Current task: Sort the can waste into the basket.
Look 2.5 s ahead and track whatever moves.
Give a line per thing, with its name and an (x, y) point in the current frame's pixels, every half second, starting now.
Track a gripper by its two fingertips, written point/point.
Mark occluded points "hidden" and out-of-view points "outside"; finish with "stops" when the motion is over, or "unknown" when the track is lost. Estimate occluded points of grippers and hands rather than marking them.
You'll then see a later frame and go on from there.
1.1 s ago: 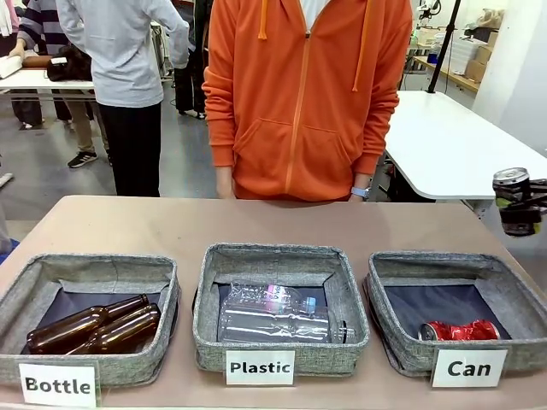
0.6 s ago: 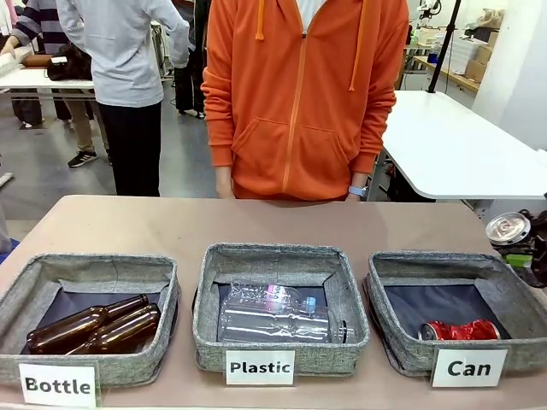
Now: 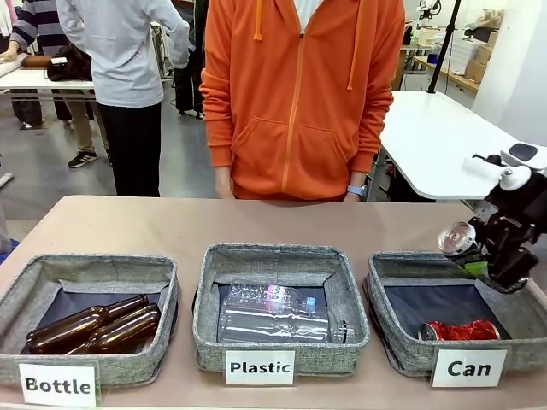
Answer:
black Pepsi can: (482, 258) (473, 259) (453, 277) (433, 306) (435, 309) (436, 310)
robot's right gripper: (457, 277)/(458, 278) (445, 256)/(458, 279) (446, 255)/(461, 284) (451, 252)/(465, 281) (473, 244)/(496, 252) (478, 205)/(503, 172)

